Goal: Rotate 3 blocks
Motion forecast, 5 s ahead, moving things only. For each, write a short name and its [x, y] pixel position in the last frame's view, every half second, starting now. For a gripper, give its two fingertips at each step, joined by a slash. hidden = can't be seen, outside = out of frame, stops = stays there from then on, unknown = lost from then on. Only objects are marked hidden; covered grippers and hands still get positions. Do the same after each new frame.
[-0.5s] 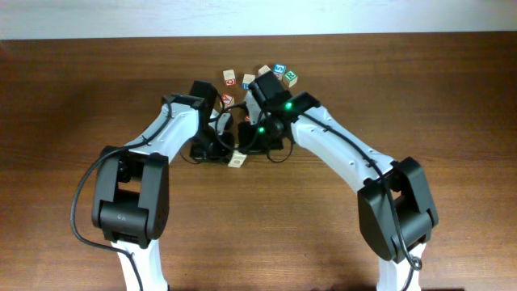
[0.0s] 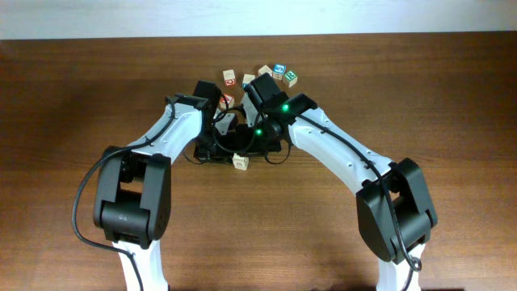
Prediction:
robot's left gripper: [233, 161]/[233, 161] [198, 141]/[198, 141] [198, 141]/[198, 141] [163, 91]/[174, 89] [137, 91]/[181, 82] [137, 91]/[181, 82] [137, 91]/[181, 82] [136, 91]/[181, 82] [136, 91]/[181, 82] [120, 69]/[168, 63] [129, 125]/[178, 136]
robot's right gripper: [238, 154]/[238, 154] [239, 153]/[240, 153] [236, 146]/[242, 146] [274, 94]/[319, 85] [376, 126]/[433, 103] [427, 114]/[502, 95] [419, 136]/[481, 134] [370, 177]/[414, 174] [367, 180]/[409, 177] stops

